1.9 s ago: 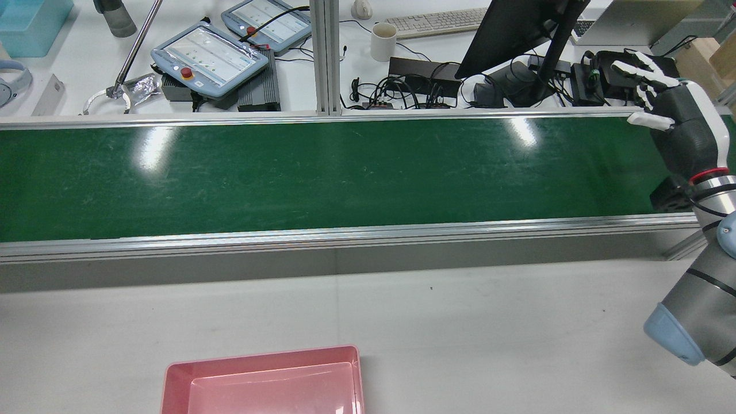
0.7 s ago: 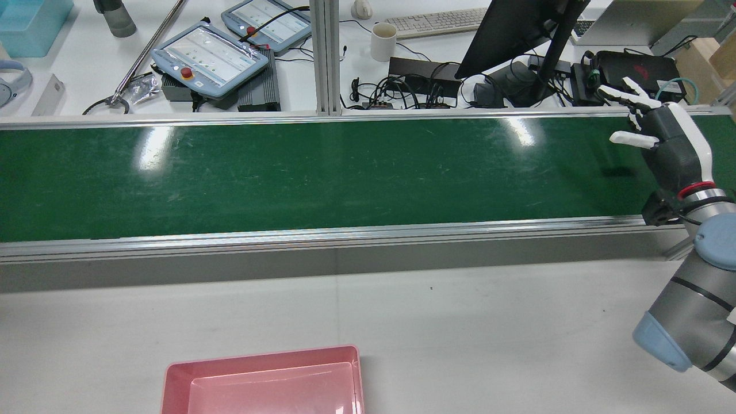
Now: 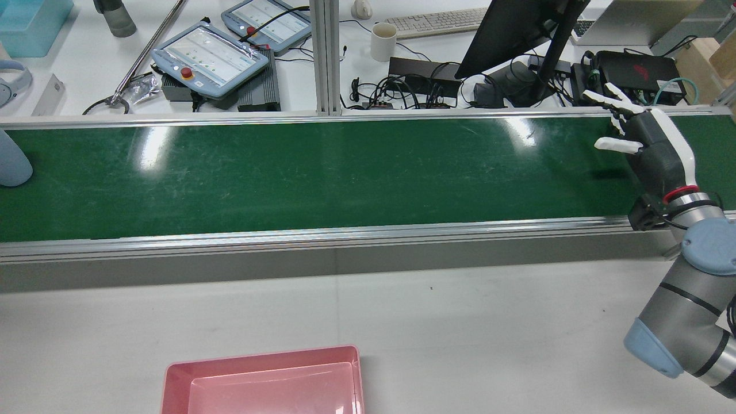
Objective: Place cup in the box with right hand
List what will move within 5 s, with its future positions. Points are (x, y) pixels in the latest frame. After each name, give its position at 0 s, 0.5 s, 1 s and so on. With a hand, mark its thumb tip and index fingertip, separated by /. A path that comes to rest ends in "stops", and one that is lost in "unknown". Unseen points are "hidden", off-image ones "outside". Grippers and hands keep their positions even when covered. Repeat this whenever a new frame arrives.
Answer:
light blue plastic cup: (9, 159) (32, 152) (65, 151) (102, 150) (141, 148) (179, 147) (217, 146) (254, 144) (291, 144) (328, 143) (367, 142)
right robot hand: (596, 144)/(584, 93) (594, 144)/(582, 93) (594, 144)/(580, 94) (587, 146)/(571, 100) (584, 147)/(569, 102) (577, 144)/(562, 102) (572, 141)/(558, 101) (575, 138)/(560, 97) (578, 136)/(562, 95) (577, 136)/(564, 92) (570, 144)/(562, 90)

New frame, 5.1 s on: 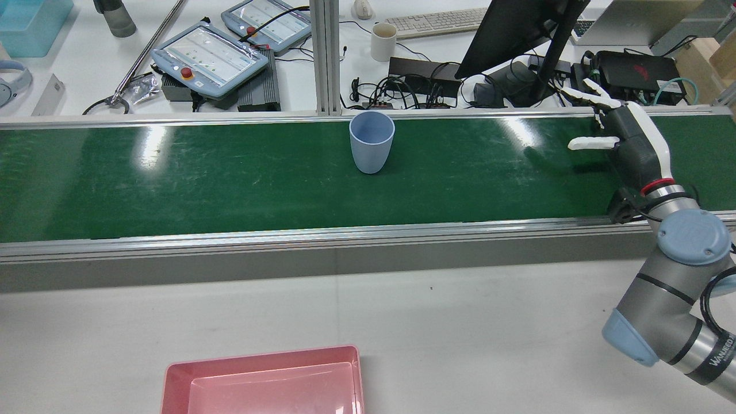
light blue plastic cup: (371, 141) (407, 140) (442, 139) (474, 139) (507, 138) (540, 138) (572, 136) (595, 135) (605, 125) (613, 111) (576, 125)
right robot hand: (569, 145)/(561, 90) (564, 148)/(555, 94) (562, 152)/(551, 98) (563, 157)/(553, 103) (564, 161)/(555, 108) (566, 164)/(558, 112) (571, 161)/(564, 112) (585, 152)/(580, 109) (594, 135)/(593, 97) (602, 121)/(599, 77) (565, 154)/(553, 86)

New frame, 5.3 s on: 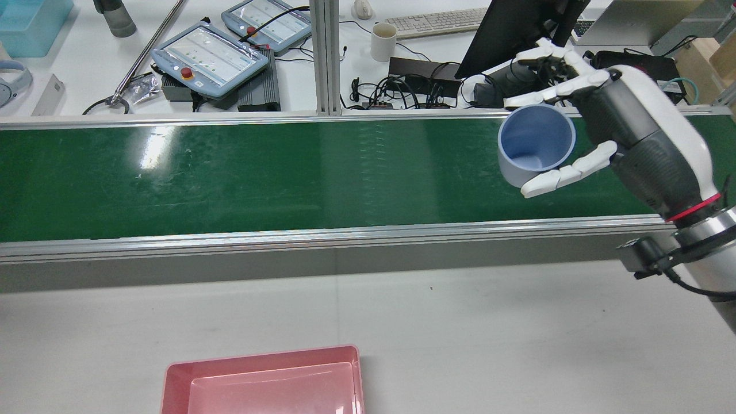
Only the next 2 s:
light blue plastic cup: (536, 145) (402, 278) (279, 389) (209, 399) (204, 396)
right robot hand: (523, 192)/(505, 103) (404, 333)/(380, 241) (339, 407)/(317, 325) (339, 399)/(309, 300) (408, 301)/(370, 210)

